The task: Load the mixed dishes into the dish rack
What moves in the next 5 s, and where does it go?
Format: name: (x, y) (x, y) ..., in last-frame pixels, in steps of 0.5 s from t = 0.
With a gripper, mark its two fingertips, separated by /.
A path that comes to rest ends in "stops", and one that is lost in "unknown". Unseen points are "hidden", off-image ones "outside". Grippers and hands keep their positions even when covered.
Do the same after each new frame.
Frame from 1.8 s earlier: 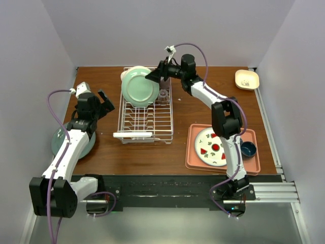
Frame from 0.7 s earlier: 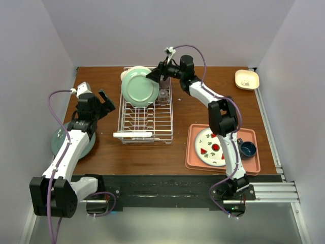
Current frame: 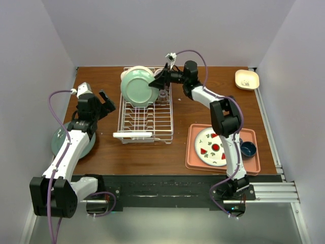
light green plate: (140, 88) (139, 94) stops
robot's left gripper: (98, 111)/(113, 103) (98, 112)/(113, 103) (98, 112)/(113, 104) (98, 112)/(113, 104) (97, 114)/(111, 104) (90, 120)/(102, 109) (87, 135)/(99, 125) (91, 130)/(93, 128) (92, 129)/(95, 127) (96, 125)/(96, 125) (94, 124)/(100, 122)
robot's right gripper: (148, 85)/(150, 81) (148, 92)/(148, 85) (148, 85)/(149, 77) (149, 85)/(152, 75) (148, 90)/(152, 78) (154, 83)/(164, 74) (158, 78)/(170, 72) (159, 82)/(172, 77) stops

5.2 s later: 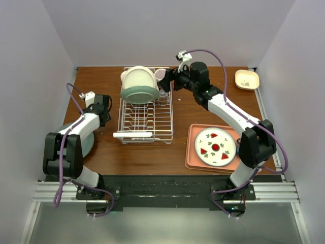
large teal plate: (73, 141) (73, 141) (73, 141) (73, 141) (76, 138) (77, 136) (74, 136) (74, 136) (73, 135) (73, 134) (72, 133)
robot's left gripper: (89, 125)/(101, 119) (85, 130)/(100, 126) (86, 132)/(94, 131) (87, 132)/(92, 131) (91, 130)/(95, 129) (91, 124)/(94, 122) (86, 117)/(86, 117) (82, 116)/(82, 116) (83, 115)/(83, 115) (83, 111)/(83, 111) (81, 109)/(81, 109)
robot's right gripper: (159, 83)/(171, 77) (159, 83)/(171, 78) (159, 84)/(170, 79) (159, 84)/(171, 79) (159, 84)/(171, 79) (159, 85)/(171, 80) (158, 85)/(169, 81) (156, 88)/(166, 83) (125, 108)/(132, 99) (111, 120)/(118, 108) (92, 147)/(98, 133)

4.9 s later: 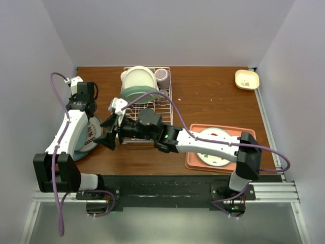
light green plate: (140, 95) (140, 95) (140, 95) (143, 88) (146, 82) (147, 80) stops
white wire dish rack: (146, 106) (146, 106) (146, 105) (149, 99) (152, 93) (154, 92) stops
red-patterned plate with dark rim: (82, 136) (81, 135) (81, 135) (82, 136) (82, 136) (82, 136) (81, 137) (81, 137) (80, 138) (74, 143) (74, 143)
round cream dish: (139, 80) (139, 80) (139, 80) (142, 74) (145, 69) (146, 67) stops
robot's left gripper: (82, 110)/(82, 110) (81, 108)/(81, 108) (81, 108)/(81, 108) (82, 108)/(82, 108) (81, 108)/(81, 108) (82, 109)/(82, 109) (82, 109)/(82, 109) (83, 111)/(83, 111) (83, 113)/(83, 113) (84, 112)/(84, 112) (72, 103)/(84, 97)
robot's right gripper: (94, 139)/(100, 124) (91, 155)/(98, 144) (91, 153)/(99, 142) (94, 147)/(103, 136) (103, 132)/(113, 123) (92, 138)/(103, 130) (83, 135)/(94, 129) (78, 137)/(89, 131) (79, 133)/(84, 131) (87, 133)/(88, 133) (88, 134)/(88, 134)

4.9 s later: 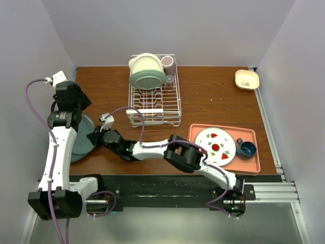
large teal plate: (76, 134) (72, 130) (73, 124) (94, 99) (130, 62) (137, 60) (135, 68) (135, 70) (135, 74) (140, 82) (136, 70)
robot's left gripper: (74, 104)/(84, 99) (62, 99)/(78, 89) (60, 96)/(80, 86) (60, 87)/(82, 79) (84, 75)/(103, 73) (105, 72)/(120, 78) (109, 72)/(121, 76) (120, 71)/(120, 71) (119, 76)/(120, 76) (124, 82)/(124, 82) (119, 71)/(119, 71)
robot's right gripper: (88, 134)/(89, 134) (84, 130)/(84, 130) (82, 123)/(83, 123) (106, 102)/(107, 101) (147, 63)/(148, 63) (161, 70)/(161, 70) (150, 75)/(151, 76) (150, 77)/(150, 77) (149, 78)/(151, 78) (148, 69)/(155, 71) (174, 48)/(188, 48)

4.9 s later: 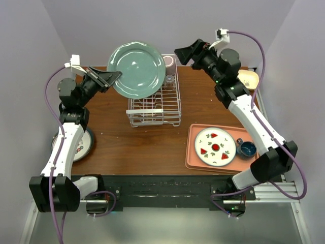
large teal plate: (136, 70) (132, 71) (129, 73) (128, 75) (129, 80) (130, 80) (132, 79) (140, 74) (151, 67) (162, 55) (154, 61)
robot's left gripper: (120, 72)/(120, 72) (116, 71)/(116, 71) (114, 78)/(114, 78) (113, 82)/(114, 82) (116, 82)/(116, 82) (116, 83)/(116, 82) (117, 82)/(117, 82) (120, 79)/(121, 72) (120, 76)/(123, 64) (120, 74)/(124, 64) (111, 72)/(121, 63)
robot's right gripper: (175, 50)/(189, 53) (139, 75)/(154, 58) (125, 103)/(133, 81) (123, 102)/(129, 86) (126, 92)/(128, 88) (125, 93)/(126, 92) (126, 93)/(126, 92) (129, 87)/(130, 86) (140, 77)/(141, 76) (157, 51)/(158, 50) (155, 58)/(156, 57)

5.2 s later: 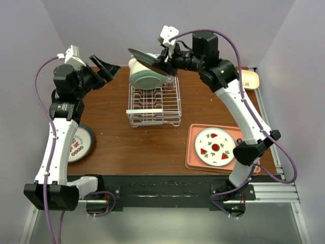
large teal plate: (151, 63) (148, 80) (147, 87) (147, 88) (144, 83) (145, 83) (148, 83) stops
robot's left gripper: (106, 75)/(119, 67) (114, 86)/(126, 81) (115, 95)/(128, 91) (117, 98)/(129, 94) (118, 100)/(130, 96) (118, 101)/(130, 97) (119, 102)/(131, 97) (118, 102)/(130, 97) (118, 102)/(130, 98) (118, 103)/(130, 98) (114, 100)/(128, 95)
robot's right gripper: (152, 63)/(153, 62) (146, 80)/(146, 79) (147, 85)/(147, 84) (147, 86)/(147, 85) (145, 81)/(145, 80) (146, 81)/(146, 80) (149, 83)/(149, 82) (148, 82)/(148, 81) (150, 85)/(150, 77) (151, 88)/(153, 75) (154, 81)/(158, 66)

